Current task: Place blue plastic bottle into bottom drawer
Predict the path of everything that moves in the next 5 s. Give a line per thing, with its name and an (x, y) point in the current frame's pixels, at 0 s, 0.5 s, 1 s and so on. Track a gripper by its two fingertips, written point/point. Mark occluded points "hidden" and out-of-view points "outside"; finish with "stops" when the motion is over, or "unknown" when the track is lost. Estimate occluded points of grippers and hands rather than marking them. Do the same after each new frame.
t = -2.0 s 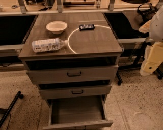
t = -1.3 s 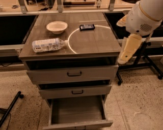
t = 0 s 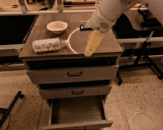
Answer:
clear plastic bottle with blue-white label: (49, 45) (49, 45) (49, 45) (49, 45) (49, 45) (49, 45) (49, 45) (48, 47) (48, 50) (49, 54) (50, 54)
robot gripper with yellow fingers: (88, 55)/(87, 24) (76, 53)/(77, 25) (68, 52)/(70, 26) (61, 51)/(63, 26) (55, 51)/(58, 28) (52, 53)/(55, 30) (50, 56)/(52, 34) (49, 54)/(50, 40) (50, 57)/(51, 45) (51, 61)/(53, 48) (52, 62)/(54, 48)

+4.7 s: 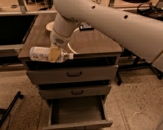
clear plastic bottle with blue-white label: (50, 55) (51, 56) (53, 63) (57, 71) (61, 78) (64, 85) (66, 91) (67, 94) (69, 97) (72, 100) (74, 102)
robot gripper with yellow fingers: (51, 62)/(53, 49) (52, 64)/(54, 50) (55, 71)/(56, 57) (59, 78)/(59, 64) (63, 85)/(62, 71) (65, 92)/(64, 79) (68, 98)/(67, 86) (68, 101)/(68, 88) (71, 103)/(70, 91) (74, 106)/(73, 94) (76, 108)/(75, 97)

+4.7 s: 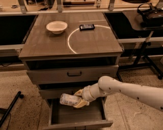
clear plastic bottle with blue-white label: (73, 101) (75, 103) (77, 106) (76, 107) (76, 109) (76, 110) (77, 110) (78, 111) (79, 111) (82, 110) (82, 109)
robot gripper with yellow fingers: (75, 107)/(74, 95) (77, 109)/(76, 98) (79, 111)/(78, 101) (78, 112)/(77, 101) (77, 115)/(76, 104) (77, 115)/(76, 105) (77, 115)/(78, 106) (78, 116)/(79, 106) (79, 116)/(81, 107) (82, 114)/(84, 106) (83, 115)/(89, 103)

